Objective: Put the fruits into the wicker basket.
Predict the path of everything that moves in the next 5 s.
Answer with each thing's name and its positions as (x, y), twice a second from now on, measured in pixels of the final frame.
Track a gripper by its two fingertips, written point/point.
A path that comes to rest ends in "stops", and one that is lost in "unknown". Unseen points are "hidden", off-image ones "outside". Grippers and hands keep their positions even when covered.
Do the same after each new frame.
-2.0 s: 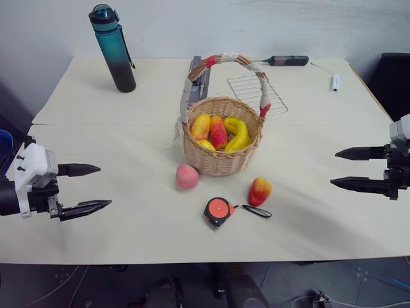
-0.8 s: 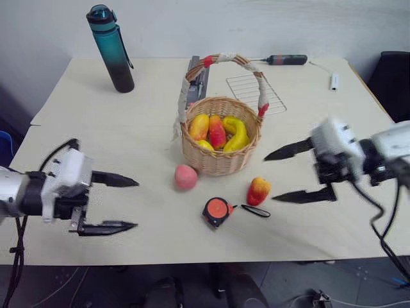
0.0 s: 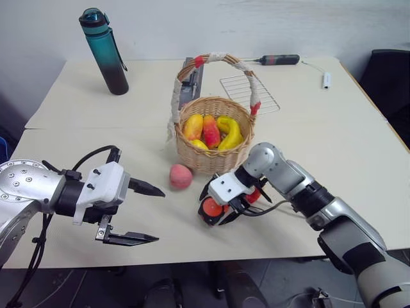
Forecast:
orange and black tape measure: (213, 210) (213, 198) (318, 147) (341, 166) (343, 168) hidden hidden hidden hidden (357, 177) (354, 176)
pink peach: (181, 176) (181, 176) (183, 176) (181, 176) (183, 176) (190, 175) (186, 176) (185, 166) (216, 121) (218, 129) (218, 130)
red and yellow fruit: (254, 190) (254, 190) (256, 190) (254, 190) (255, 190) (262, 192) (259, 191) (260, 192) (264, 193) stops
wicker basket with handle: (215, 128) (215, 128) (218, 128) (215, 128) (218, 128) (227, 128) (223, 128) (224, 129) (229, 130) stops
left gripper: (165, 195)/(159, 239) (171, 183)/(167, 227) (193, 158)/(192, 202) (189, 157)/(189, 198) (165, 155)/(176, 188) (153, 161)/(172, 182) (179, 165)/(193, 183) (181, 157)/(194, 174) (205, 115)/(219, 134) (176, 136)/(178, 166) (168, 152)/(165, 189)
right gripper: (199, 200)/(218, 225) (199, 187)/(215, 213) (309, 137)/(304, 158) (330, 153)/(322, 168) (313, 144)/(301, 171) (282, 166)/(276, 198) (281, 168)/(273, 200) (282, 163)/(270, 194) (292, 157)/(276, 185) (335, 184)/(318, 210) (312, 188)/(298, 210)

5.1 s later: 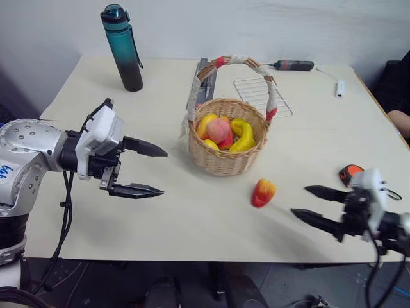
orange and black tape measure: (353, 176) (352, 174) (351, 173) (352, 174) (349, 173) (345, 170) (345, 170) (347, 171) hidden hidden (347, 171)
pink peach: (218, 130) (214, 130) (213, 129) (213, 129) (211, 130) (208, 130) (208, 130) (208, 130) (208, 129) (209, 129) (225, 124)
red and yellow fruit: (264, 193) (259, 191) (247, 193) (233, 198) (229, 198) (229, 193) (239, 166) (219, 124) (218, 131) (217, 139) (229, 137)
wicker basket with handle: (229, 130) (225, 129) (224, 128) (225, 129) (222, 129) (218, 128) (218, 128) (218, 128) (218, 128) (218, 127) (236, 123)
left gripper: (168, 155)/(164, 193) (169, 155)/(168, 193) (168, 153)/(170, 190) (167, 148)/(171, 185) (165, 148)/(169, 185) (166, 147)/(170, 183) (165, 144)/(170, 180) (168, 135)/(175, 171) (171, 129)/(179, 164) (173, 122)/(183, 157) (177, 119)/(186, 154)
right gripper: (304, 187)/(290, 209) (271, 192)/(261, 202) (252, 181)/(247, 185) (249, 164)/(241, 171) (246, 177)/(231, 189) (226, 181)/(215, 193) (236, 153)/(226, 166) (222, 113)/(209, 122) (235, 111)/(224, 118) (248, 110)/(240, 113) (277, 110)/(271, 112)

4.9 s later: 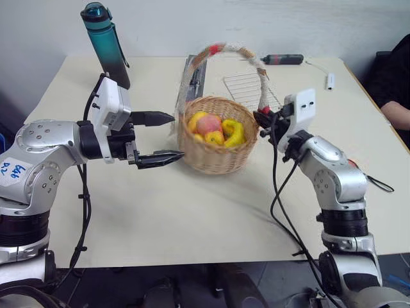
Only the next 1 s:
pink peach: (209, 126) (289, 116) (312, 119)
red and yellow fruit: (215, 139) (289, 129) (311, 130)
wicker basket with handle: (220, 124) (302, 115) (325, 120)
left gripper: (175, 119)/(184, 153) (183, 122)/(192, 156) (187, 126)/(192, 160)
right gripper: (259, 110)/(253, 113) (349, 107)/(343, 110) (374, 129)/(369, 131)

